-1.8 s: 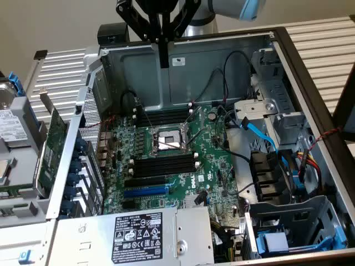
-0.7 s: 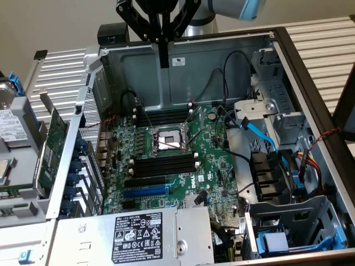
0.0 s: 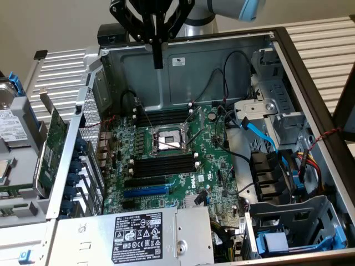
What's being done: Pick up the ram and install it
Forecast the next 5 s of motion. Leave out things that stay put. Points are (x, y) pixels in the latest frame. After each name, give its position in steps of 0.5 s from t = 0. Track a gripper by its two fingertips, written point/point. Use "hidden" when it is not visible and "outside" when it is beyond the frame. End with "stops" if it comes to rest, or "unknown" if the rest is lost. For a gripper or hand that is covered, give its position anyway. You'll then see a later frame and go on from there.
black two-finger gripper: (156, 69)/(161, 68) (144, 70)/(148, 70) (132, 72)/(136, 72) (122, 74)/(126, 74) (112, 76)/(116, 76) (99, 78)/(103, 78) (84, 80)/(88, 80) (70, 82)/(74, 82) (57, 84)/(60, 84) (42, 85)/(45, 85) (27, 88)/(31, 88)

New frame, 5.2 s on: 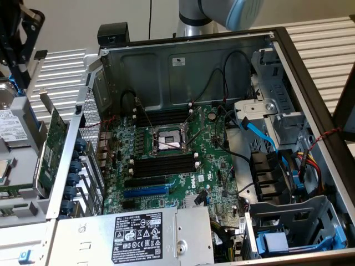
black two-finger gripper: (21, 89)/(25, 89) (8, 91)/(11, 91) (0, 92)/(3, 92) outside outside outside outside outside outside outside outside

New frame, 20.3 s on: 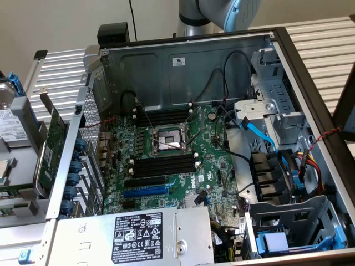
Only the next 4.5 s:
black two-finger gripper: outside outside outside outside outside outside (2, 194)/(3, 186) (4, 196)/(6, 188) (6, 199)/(8, 190) (7, 200)/(9, 192)

